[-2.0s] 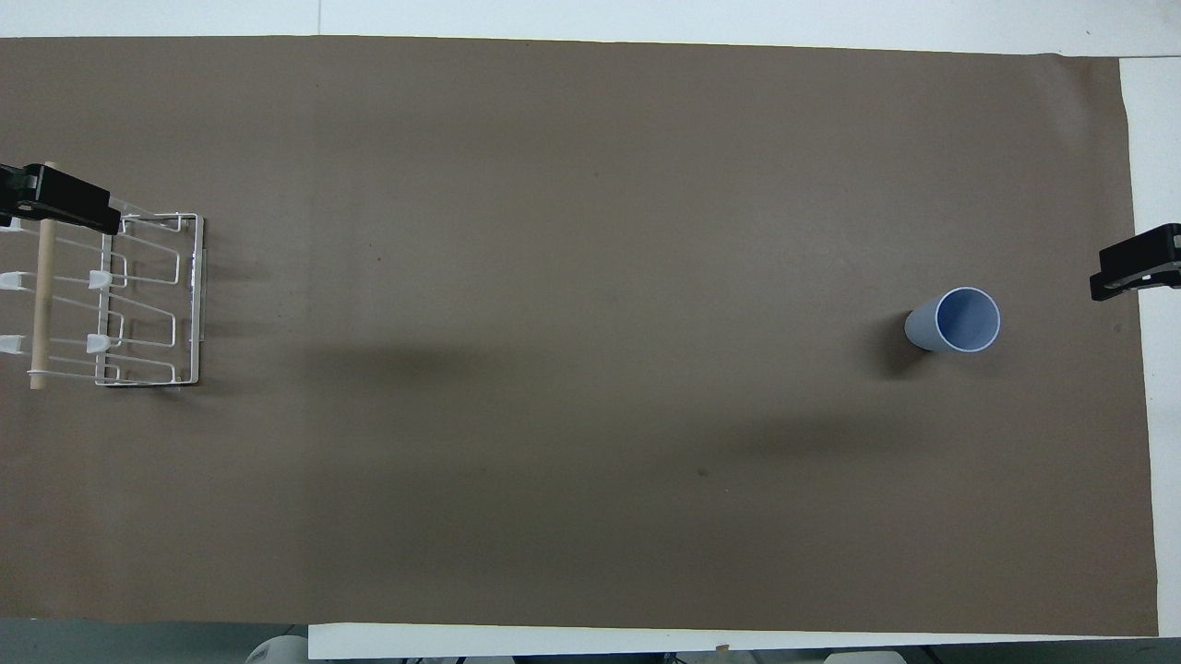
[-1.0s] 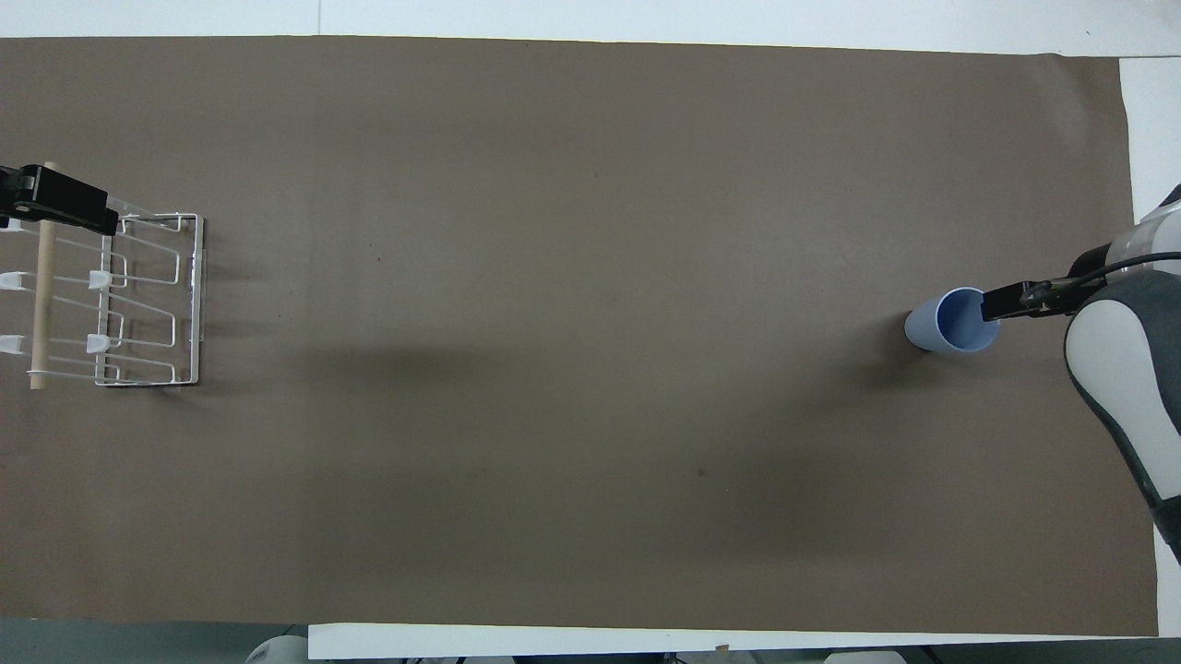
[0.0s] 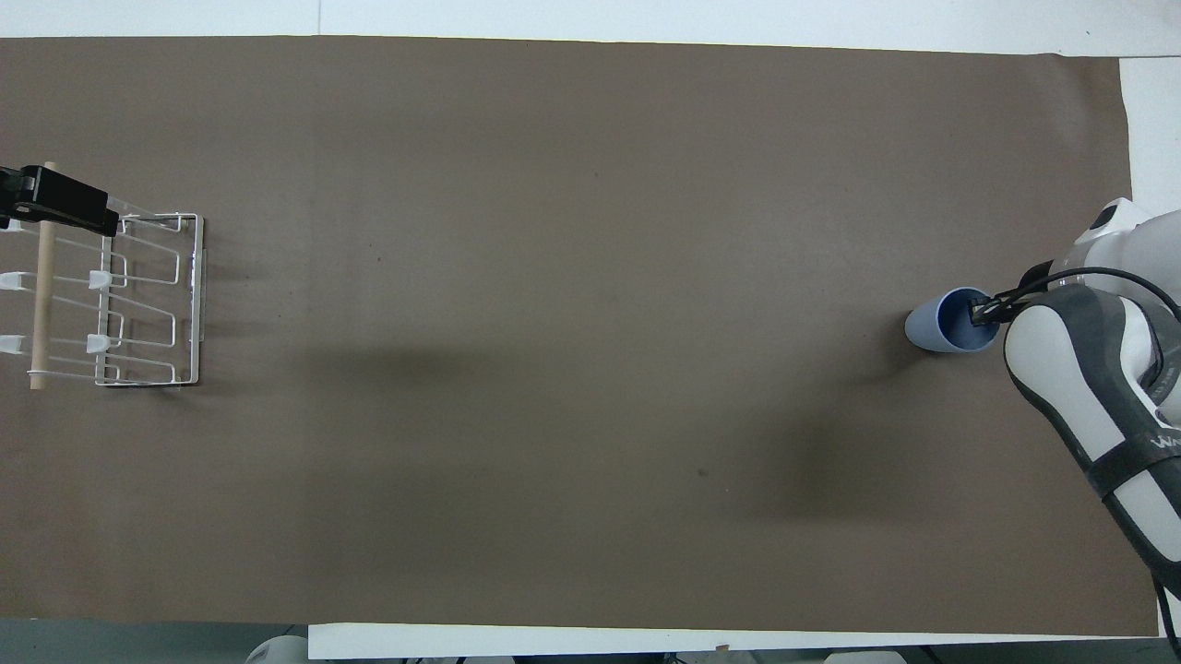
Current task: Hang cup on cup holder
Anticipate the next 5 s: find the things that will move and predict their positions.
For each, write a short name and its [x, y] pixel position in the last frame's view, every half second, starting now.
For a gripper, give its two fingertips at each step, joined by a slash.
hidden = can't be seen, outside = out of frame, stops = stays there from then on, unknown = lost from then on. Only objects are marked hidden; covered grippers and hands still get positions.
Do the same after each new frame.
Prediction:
blue cup: [954, 321] [944, 300] [795, 274] [602, 246] [514, 239] [507, 251] [507, 255] [507, 255] [507, 254] [501, 254] [415, 259]
robot's left gripper: [105, 223]/[4, 216] [105, 225]/[5, 219] [97, 240]/outside [204, 207]/[129, 256] [409, 210]/[371, 301] [487, 228]/[463, 324] [465, 192]/[457, 291] [487, 204]/[478, 298] [510, 216]/[504, 292] [510, 215]/[505, 291] [442, 231]/[432, 301]
robot's right gripper: [980, 314]/[969, 315] [973, 296]/[970, 297] [843, 273]/[840, 273] [616, 270]/[613, 268] [534, 275]/[532, 272] [535, 285]/[533, 282] [533, 286]/[532, 283] [533, 286]/[532, 283] [534, 286]/[532, 283] [554, 289]/[539, 254] [841, 258]/[792, 215]

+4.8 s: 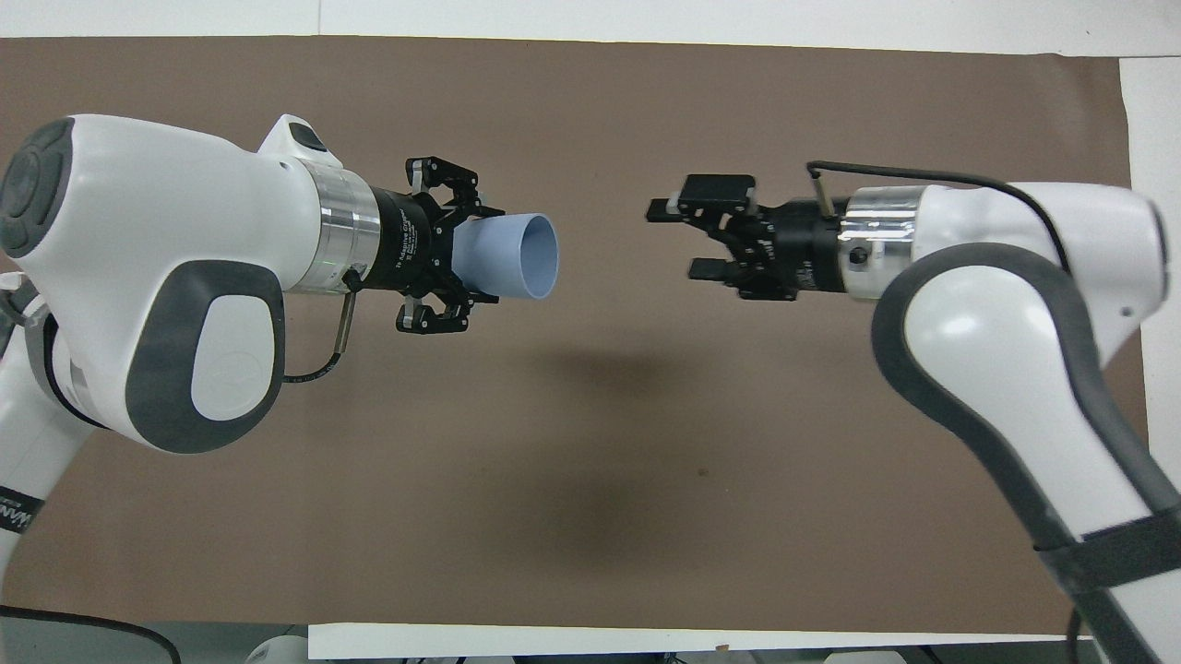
blue cup: [495, 255] [321, 264] [158, 208] hidden hidden hidden hidden hidden [138, 225] stops
robot's left gripper: [494, 218]/[489, 292] [321, 227]/[304, 294] [97, 163]/[69, 232] [65, 158]/[35, 220] [49, 151]/[19, 213] [72, 170]/[44, 229] [81, 172]/[53, 230] [73, 169]/[39, 240] outside [7, 181]/outside [62, 227]/outside
robot's right gripper: [692, 265]/[657, 214] [1014, 265]/[936, 242] outside/[1111, 302] [1178, 310]/[1072, 309] outside/[1104, 311] outside/[1104, 311] outside/[1103, 311] outside/[1111, 310] stops

